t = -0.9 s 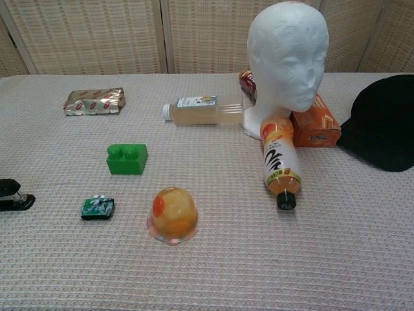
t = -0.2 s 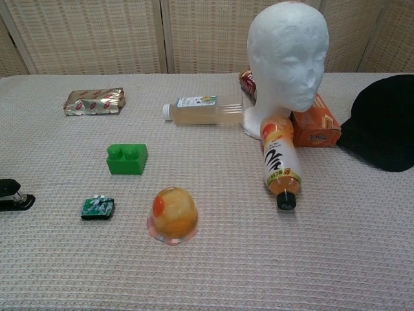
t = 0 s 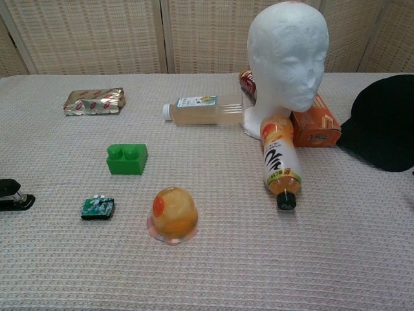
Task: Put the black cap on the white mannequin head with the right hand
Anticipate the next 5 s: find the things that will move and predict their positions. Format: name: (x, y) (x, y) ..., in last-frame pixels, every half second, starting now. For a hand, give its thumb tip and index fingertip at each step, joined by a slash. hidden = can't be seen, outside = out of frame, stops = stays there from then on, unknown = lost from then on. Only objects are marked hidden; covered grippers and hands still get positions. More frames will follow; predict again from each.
black baseball cap: (387, 122) (387, 122) (387, 122) (388, 122) (398, 121) (408, 121) (412, 103) (413, 91) (413, 72) (389, 49) (327, 3)
right robot hand: (413, 173)/(413, 139) (356, 167)/(362, 136) (347, 166)/(351, 133) (356, 161)/(358, 138) (379, 162)/(385, 140) (405, 162)/(409, 141) outside outside outside outside outside

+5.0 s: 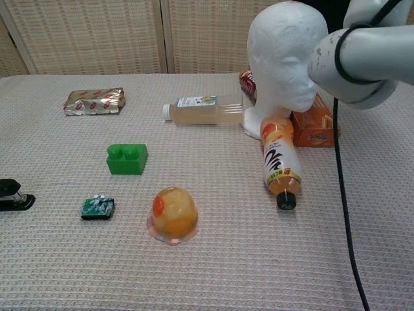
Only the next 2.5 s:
black baseball cap: (327, 3) (291, 0) (297, 6) (293, 24) (293, 37) (296, 41)
right robot hand: outside outside outside (317, 47)/(320, 23) (322, 62)/(345, 9) (372, 79)/(393, 4)

